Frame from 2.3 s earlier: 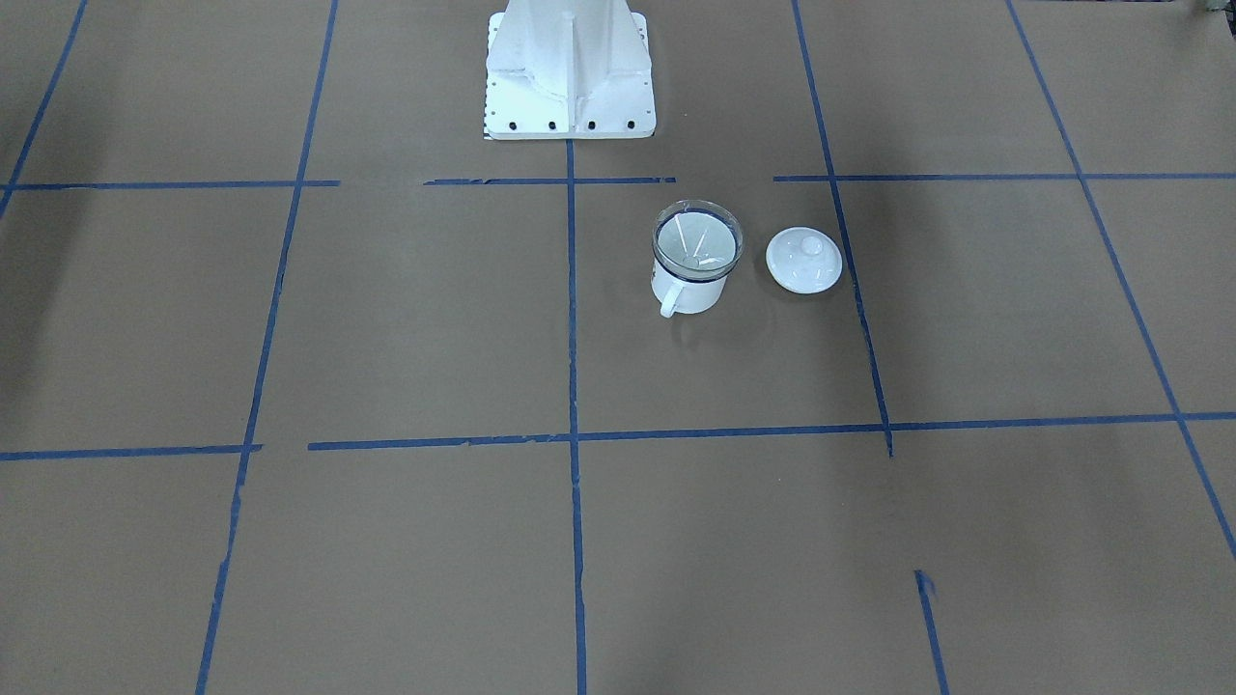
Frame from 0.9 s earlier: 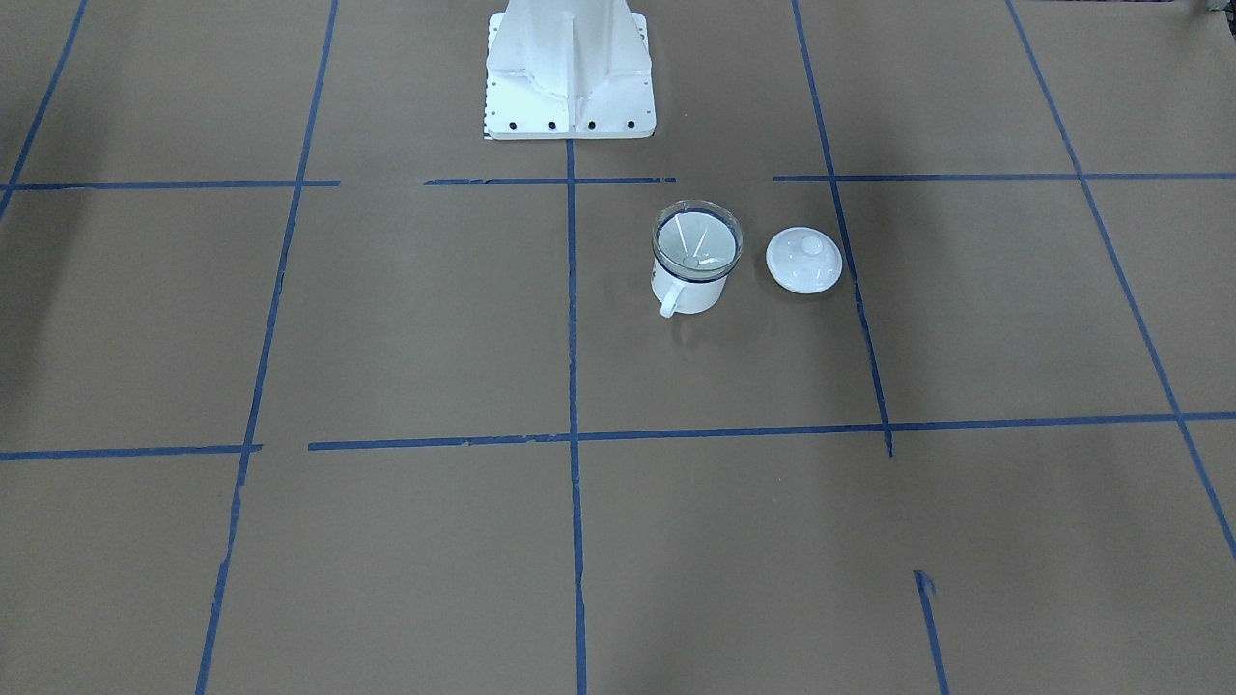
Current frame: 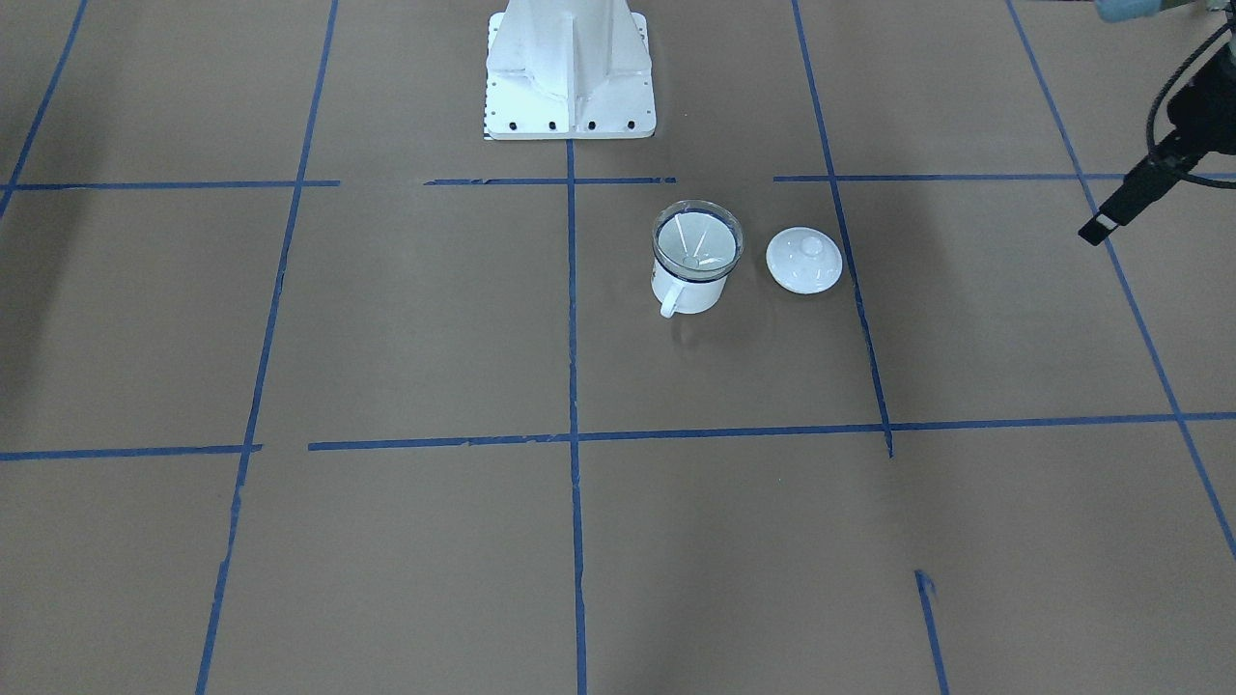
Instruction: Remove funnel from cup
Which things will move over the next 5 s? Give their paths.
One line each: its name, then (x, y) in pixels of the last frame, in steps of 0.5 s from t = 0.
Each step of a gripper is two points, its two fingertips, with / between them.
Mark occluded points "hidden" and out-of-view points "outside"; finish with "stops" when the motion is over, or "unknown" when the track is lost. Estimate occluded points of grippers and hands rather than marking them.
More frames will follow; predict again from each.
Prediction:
clear plastic funnel: (697, 247) (697, 247) (697, 247) (697, 247) (697, 247) (699, 239) (701, 231) (708, 236) (742, 319) (765, 396) (789, 474)
robot's left gripper: (1127, 204)/(1090, 239) (897, 211)/(869, 260) (761, 221)/(739, 277) (715, 231)/(694, 287) (695, 242)/(675, 290) (685, 252)/(671, 284) (671, 263)/(670, 266) (689, 256)/(687, 260) (724, 334)/(723, 337) (764, 464)/(763, 466) (790, 502)/(789, 504)

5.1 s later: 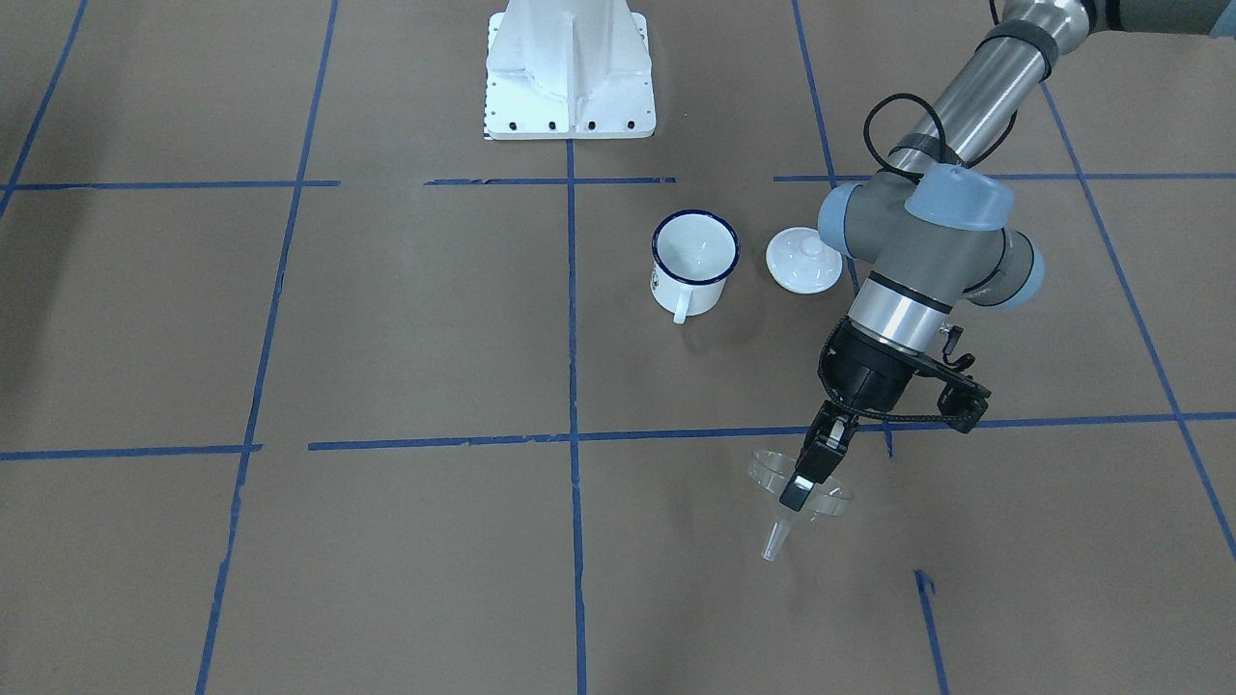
robot's left gripper: (790, 504)/(789, 506) (781, 493)/(780, 495) (789, 486)/(789, 487) (789, 490)/(789, 491) (789, 486)/(788, 499) (784, 417)/(771, 443) (838, 290)/(807, 320) (835, 231)/(799, 267) (836, 225)/(801, 260) (826, 228)/(795, 259) (820, 235)/(797, 258)

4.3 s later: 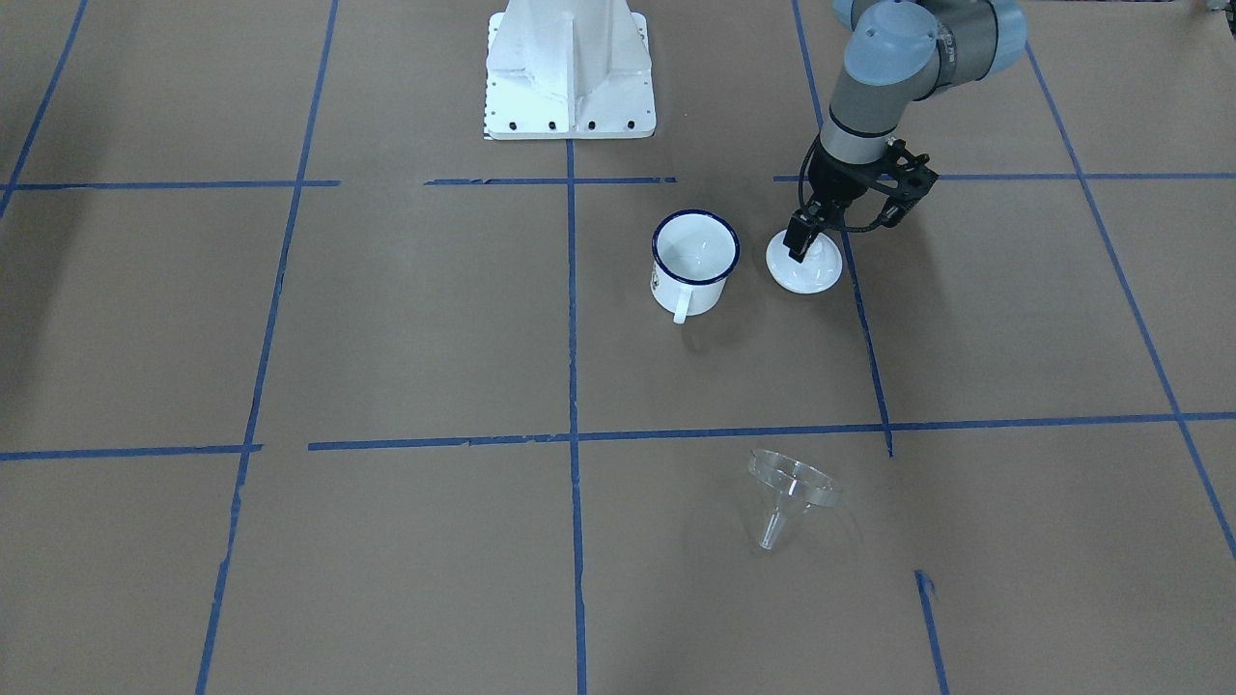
white round lid: (803, 261) (803, 261) (803, 261) (799, 257) (767, 231) (735, 205) (714, 215) (701, 226) (696, 232) (691, 237) (691, 241)
robot's left gripper: (829, 226)/(796, 259) (823, 231)/(795, 259) (818, 237)/(798, 257) (815, 233)/(801, 246) (811, 181)/(797, 195) (750, 175)/(734, 190) (722, 194)/(706, 210) (710, 204)/(694, 220) (702, 212)/(686, 228) stops

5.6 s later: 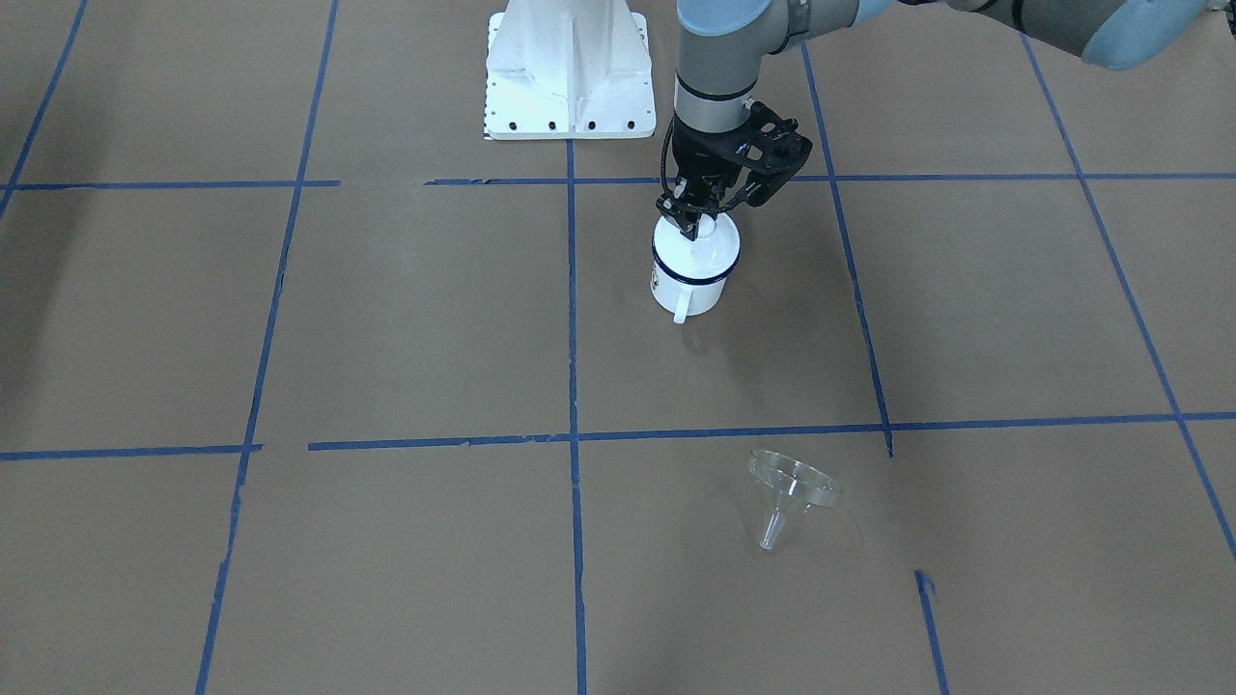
robot's left gripper: (707, 222)/(691, 238) (711, 222)/(690, 242) (747, 218)/(696, 256) (956, 267)/(887, 295) outside/(1190, 292) outside outside stops

